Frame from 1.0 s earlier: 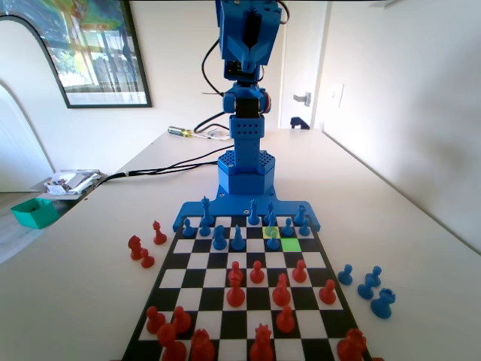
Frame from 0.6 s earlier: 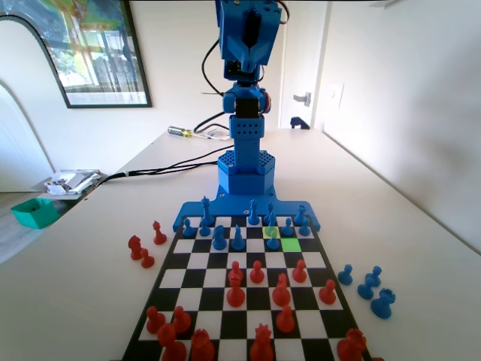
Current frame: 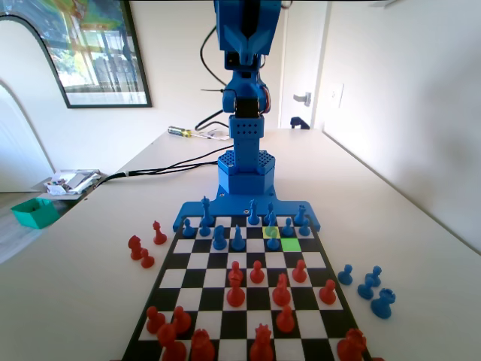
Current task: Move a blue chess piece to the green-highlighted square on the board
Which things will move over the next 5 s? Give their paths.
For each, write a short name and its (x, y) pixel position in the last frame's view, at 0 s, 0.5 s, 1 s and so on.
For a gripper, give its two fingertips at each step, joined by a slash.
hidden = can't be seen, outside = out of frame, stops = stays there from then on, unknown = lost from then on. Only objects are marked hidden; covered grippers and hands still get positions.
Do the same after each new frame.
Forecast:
blue bishop: (272, 226) (272, 226) (272, 226) (272, 226) (272, 226) (272, 226) (272, 226) (272, 226) (271, 226) (271, 226) (268, 206)
gripper: (240, 88)/(241, 88) (243, 144)/(243, 144) (256, 182)/(256, 182) (262, 204)/(268, 199) (266, 214)/(271, 209) (268, 225)/(274, 219) (269, 230)/(275, 225) (268, 235)/(274, 229) (268, 237)/(271, 234) (267, 238)/(268, 237) (262, 217)/(263, 216)

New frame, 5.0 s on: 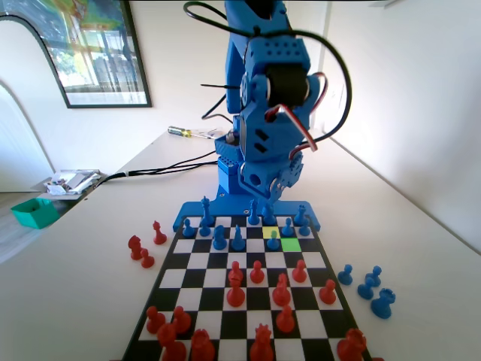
blue bishop: (268, 206) (281, 212) (290, 227) (289, 233) (289, 236) stops
gripper: (262, 217)/(263, 216) (277, 226)/(279, 225) (282, 241)/(284, 240) (281, 246)/(283, 246) (284, 249)/(286, 248) (286, 253)/(294, 249) (283, 236)/(293, 231) (275, 172)/(276, 172) (249, 95)/(249, 95) (245, 100)/(245, 100) (242, 96)/(242, 97)

